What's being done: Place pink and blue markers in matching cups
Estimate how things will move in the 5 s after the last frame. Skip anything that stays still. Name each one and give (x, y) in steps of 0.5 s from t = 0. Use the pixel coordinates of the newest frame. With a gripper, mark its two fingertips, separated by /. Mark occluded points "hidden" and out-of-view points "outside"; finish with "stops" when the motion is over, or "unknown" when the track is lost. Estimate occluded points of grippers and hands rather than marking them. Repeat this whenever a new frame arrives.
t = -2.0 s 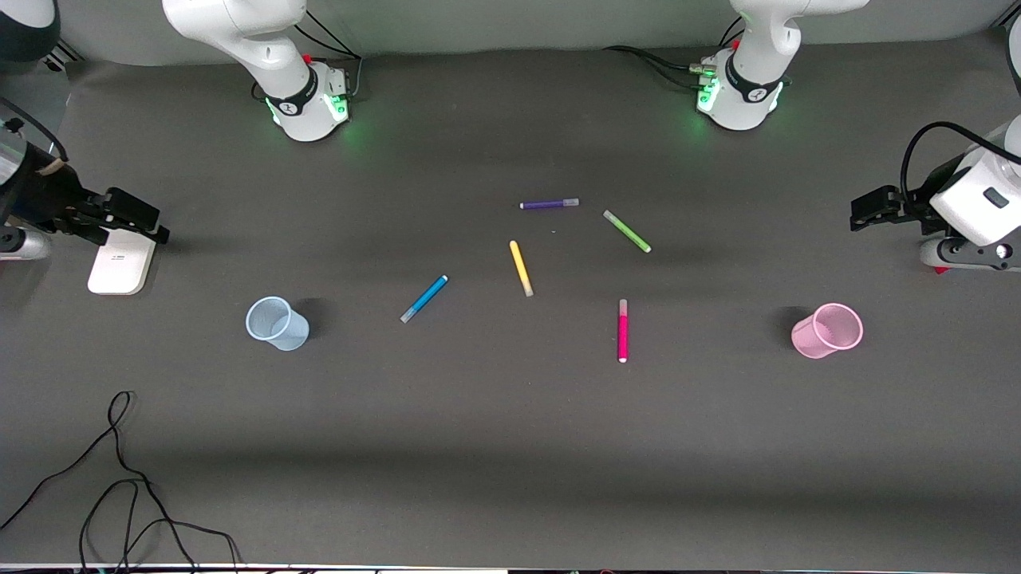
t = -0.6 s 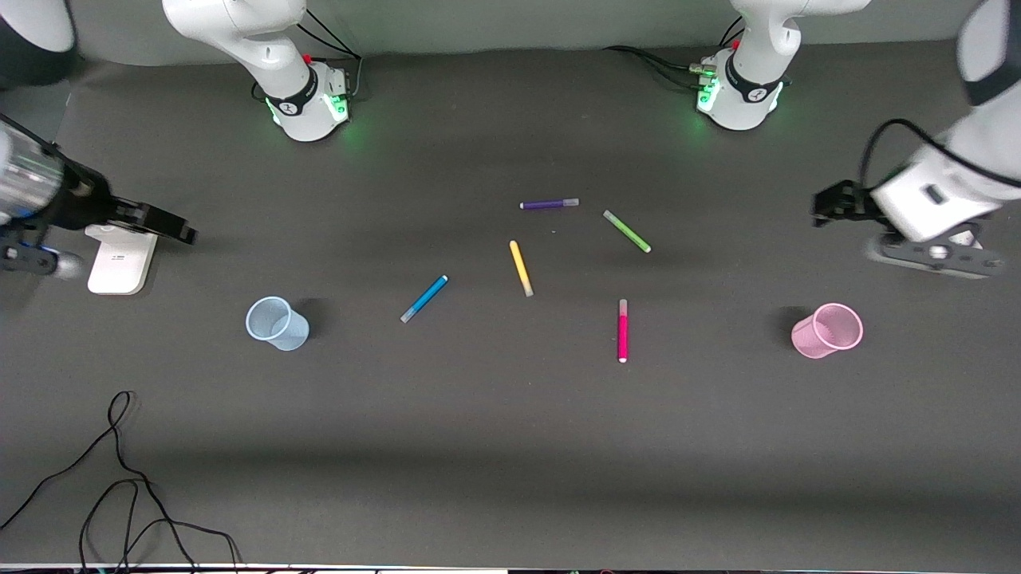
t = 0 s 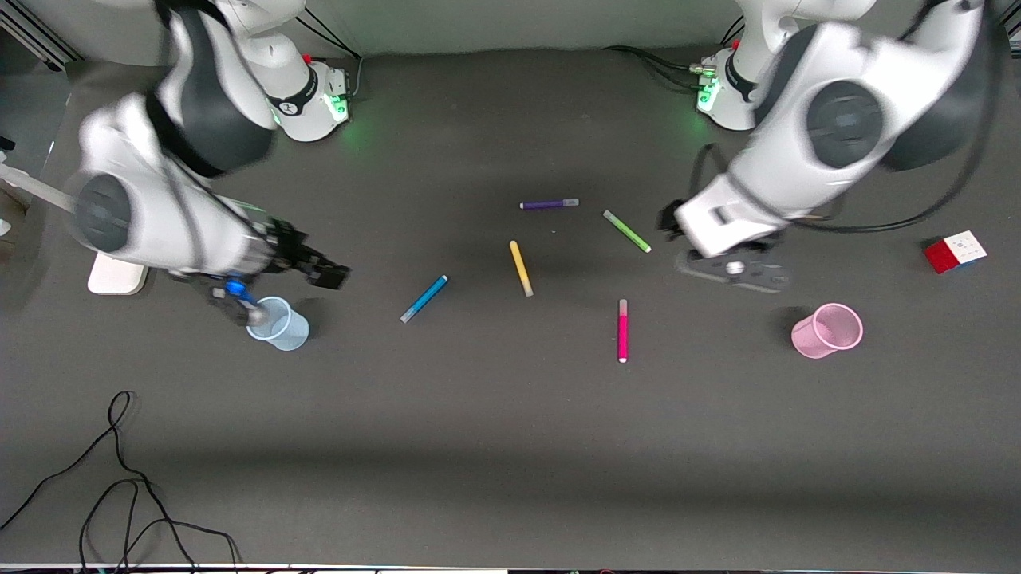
pink marker: (622, 330) (622, 330) (622, 330) (622, 330) (622, 330) (626, 332) (662, 341) (782, 327) (895, 303) (886, 278) (869, 287)
robot's left gripper: (671, 236)/(728, 250) (619, 258)/(671, 267) (615, 286)/(660, 293) (607, 305)/(648, 312) (609, 311)/(639, 316) (620, 315)/(627, 316) (649, 327)/(657, 327) (768, 303)/(778, 302) (890, 283)/(900, 282) (879, 255)/(888, 255) (874, 251)/(884, 252)
robot's right gripper: (307, 241)/(346, 273) (359, 277)/(388, 311) (389, 297)/(414, 328) (409, 289)/(432, 321) (424, 276)/(445, 304) (433, 281)/(439, 289) (418, 294)/(419, 295) (400, 288)/(411, 306) (417, 274)/(436, 302) (425, 287)/(435, 304) (434, 290)/(440, 300)

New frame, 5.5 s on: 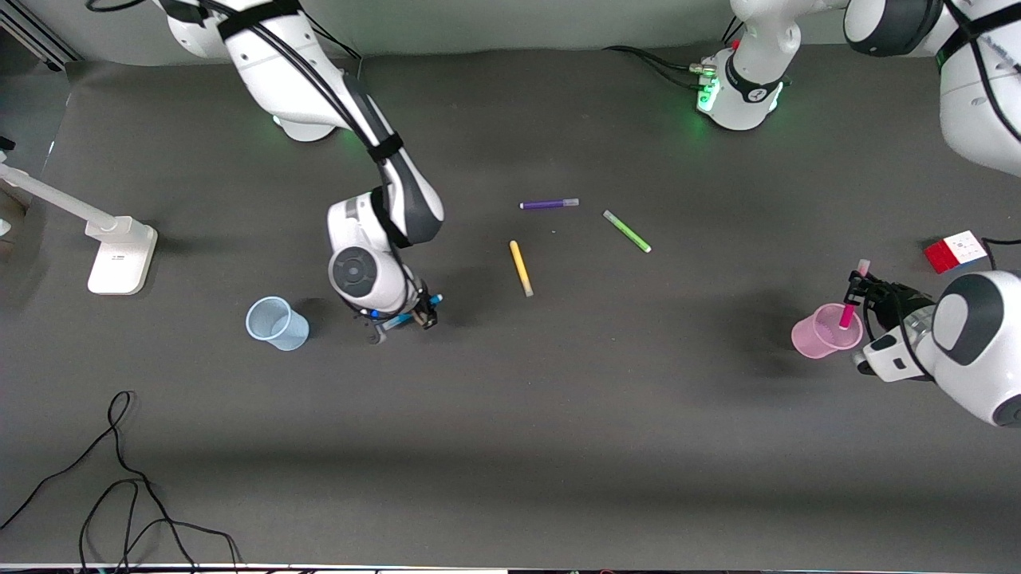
blue marker: (412, 314) (312, 299) (212, 284) (234, 286) (258, 290) (267, 296) (271, 303) (278, 322) stops
pink marker: (853, 295) (845, 307) (836, 318) stops
robot's left gripper: (855, 275)/(863, 276) (846, 290)/(854, 291) (840, 299)/(851, 300) (841, 309)/(890, 314) (871, 304)/(930, 307) (905, 287)/(974, 290) (886, 258)/(955, 259) (862, 237)/(931, 237) stops
robot's right gripper: (427, 301)/(430, 307) (354, 301)/(357, 310) (232, 265)/(235, 274) (238, 263)/(243, 269) (261, 270)/(265, 275) (271, 276)/(275, 281) (273, 280)/(277, 284) (264, 276)/(278, 295) (198, 274)/(224, 298) (161, 272)/(203, 288) (135, 222)/(180, 234)

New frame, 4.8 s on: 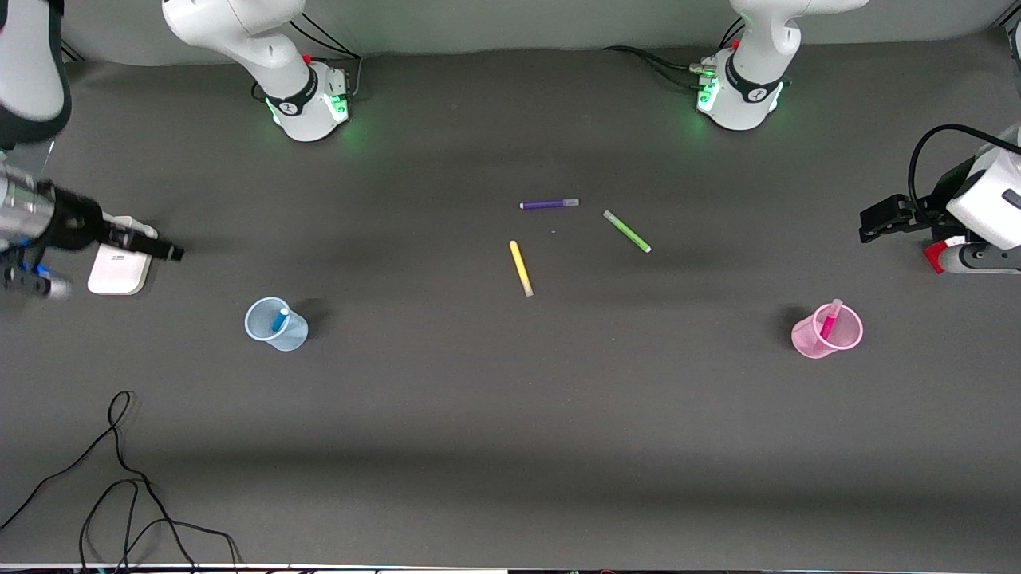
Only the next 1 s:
robot's right gripper: (138, 241)/(180, 255) (140, 220)/(187, 231) (136, 230)/(190, 233)

